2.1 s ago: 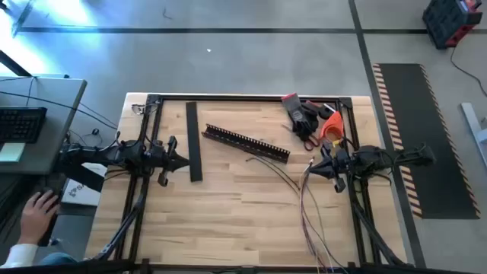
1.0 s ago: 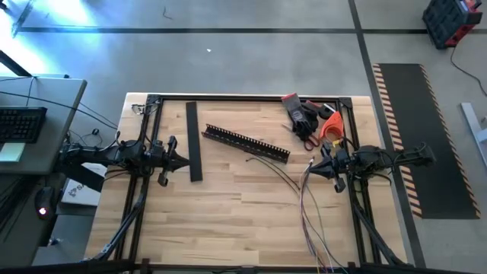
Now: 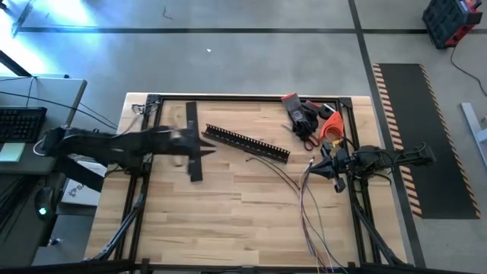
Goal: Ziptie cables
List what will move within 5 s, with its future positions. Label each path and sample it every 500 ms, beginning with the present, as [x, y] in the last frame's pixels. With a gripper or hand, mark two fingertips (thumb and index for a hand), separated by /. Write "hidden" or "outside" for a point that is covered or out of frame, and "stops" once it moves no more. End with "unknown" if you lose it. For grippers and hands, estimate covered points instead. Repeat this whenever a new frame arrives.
black slotted cable duct: [246, 143] [246, 143] [247, 144] [245, 145] [243, 140] [220, 131] [191, 139] [176, 147] [174, 152] stops
robot's left gripper: [217, 147]/[217, 150] [233, 132]/[233, 141] [233, 136]/[233, 143] [231, 138]/[231, 144] [228, 141]/[228, 142] [218, 135]/[218, 135] [187, 155]/[187, 155] [177, 161]/[178, 161] [181, 155]/[189, 159] [231, 159]/[233, 166] [247, 162]/[245, 169]

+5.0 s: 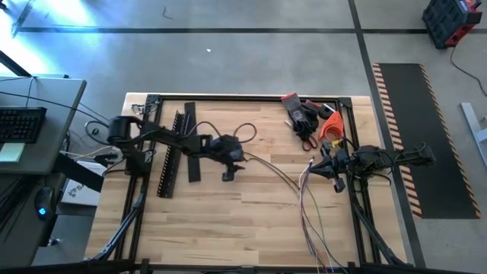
thin black zip tie: [275, 171] [275, 171] [275, 171] [275, 171] [275, 169] [263, 166] [255, 159] [252, 155] [247, 159] stops
human hand: outside outside [3, 226]/[14, 226] [25, 204]/[34, 195] [20, 204]/[30, 194] [20, 204]/[30, 195] [20, 204]/[30, 195] [20, 204]/[30, 194] [21, 204]/[31, 194] [19, 193]/[28, 183] [14, 172]/[22, 163]
robot's left gripper: [246, 162]/[245, 169] [249, 161]/[245, 165] [248, 161]/[246, 162] [250, 160]/[248, 163] [247, 160]/[246, 162] [235, 164]/[235, 164] [226, 173]/[226, 173] [231, 183]/[231, 183] [230, 187]/[231, 185] [234, 182]/[235, 178] [244, 186]/[243, 191]

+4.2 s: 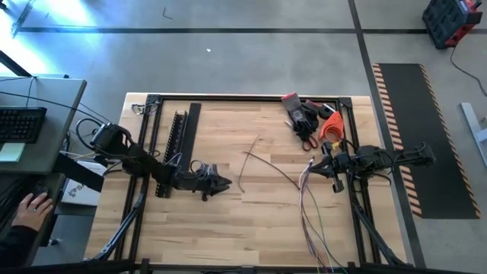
thin black zip tie: [246, 161] [246, 161] [246, 161] [246, 161] [242, 163] [239, 164] [235, 166] [235, 176] stops
human hand: [21, 204]/[32, 194] [16, 183]/[25, 174] [12, 162]/[19, 154] [7, 142]/[12, 134] [7, 149]/[13, 142] [6, 156]/[13, 151] [6, 163]/[14, 159] outside outside outside outside
robot's left gripper: [230, 187]/[232, 183] [239, 182]/[240, 182] [244, 188]/[241, 195] [248, 188]/[245, 194] [247, 190]/[247, 190] [255, 170]/[255, 171] [245, 192]/[245, 192] [243, 201]/[242, 205] [245, 195]/[242, 204] [245, 175]/[245, 184] [245, 173]/[245, 182]
robot's right gripper: [309, 170]/[309, 170] [309, 170]/[309, 170] [308, 165]/[308, 165] [308, 163]/[308, 163] [308, 163]/[308, 163] [308, 163]/[308, 163] [308, 162]/[308, 162] [308, 162]/[308, 162] [308, 160]/[308, 160] [302, 166]/[302, 165] [309, 169]/[311, 163]

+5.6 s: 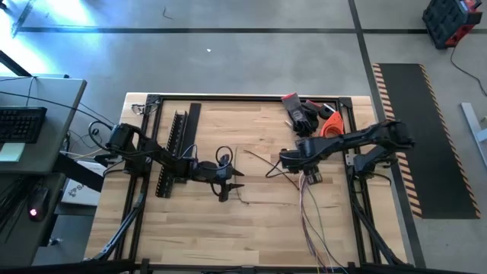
thin black zip tie: [275, 167] [275, 167] [275, 167] [275, 167] [273, 166] [272, 166] [272, 166] [271, 166] [267, 165] [262, 163] [250, 157]
bundle of multicoloured wires: [308, 217] [308, 217] [308, 217] [307, 217] [305, 216] [304, 215] [304, 215] [301, 214] [294, 208] [286, 198] [275, 181]
robot's left gripper: [244, 176]/[244, 185] [244, 182]/[243, 190] [244, 182]/[244, 191] [245, 182]/[244, 191] [248, 178]/[247, 187] [253, 171]/[253, 180] [253, 171]/[253, 180] [253, 171]/[253, 180] [259, 167]/[258, 179] [275, 157]/[277, 170] [266, 142]/[272, 150]
robot's right gripper: [308, 167]/[305, 160] [318, 162]/[313, 153] [322, 163]/[317, 158] [323, 160]/[323, 160] [308, 153]/[308, 153] [294, 158]/[293, 157] [301, 163]/[294, 157] [298, 161]/[297, 161] [277, 153]/[277, 153] [274, 150]/[274, 150] [279, 150]/[279, 150]

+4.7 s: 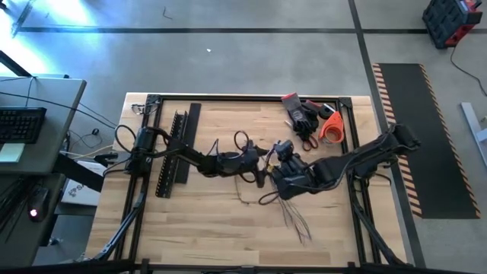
thin black zip tie: [235, 178] [231, 173] [226, 167] [220, 168] [218, 169] [218, 170] [218, 169] stops
thin black zip tie: [260, 163] [243, 153] [227, 143] [220, 139] stops
bundle of multicoloured wires: [283, 193] [270, 173] [256, 153] [241, 152] [231, 165] [230, 174] stops
robot's left gripper: [274, 152]/[279, 165] [259, 137]/[264, 142] [238, 123]/[238, 123] [222, 153]/[222, 153] [203, 183]/[203, 183] [199, 191]/[199, 192] [197, 180]/[198, 184] [206, 168]/[207, 172] [205, 164]/[208, 170] [208, 165]/[210, 171] [210, 168]/[212, 174]
robot's right gripper: [275, 146]/[275, 146] [285, 151]/[285, 151] [296, 145]/[296, 145] [292, 146]/[292, 146] [270, 144]/[270, 144] [274, 151]/[274, 151] [277, 153]/[279, 146] [264, 185]/[262, 175] [249, 189]/[246, 180] [248, 184]/[245, 177] [241, 189]/[238, 181]

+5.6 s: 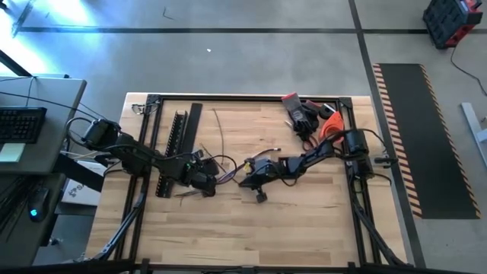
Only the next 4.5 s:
thin black zip tie: [220, 166] [229, 166] [238, 165] [247, 163] [252, 160] [251, 160] [250, 159] [250, 160] [253, 164] [259, 166]
thin black zip tie: [222, 139] [224, 137] [227, 135] [229, 132] stops
robot's left gripper: [213, 167]/[215, 174] [221, 169]/[223, 175] [234, 172]/[234, 175] [227, 170]/[227, 173] [229, 173]/[229, 176] [247, 160]/[248, 164] [245, 155]/[246, 159] [249, 160]/[250, 165] [251, 173]/[251, 173] [251, 182]/[248, 188]
robot's right gripper: [240, 186]/[239, 186] [250, 198]/[250, 198] [257, 201]/[257, 201] [260, 182]/[260, 182] [270, 194]/[270, 194] [261, 184]/[261, 184] [258, 181]/[258, 181] [260, 181]/[260, 181] [265, 192]/[265, 192] [258, 192]/[258, 192]

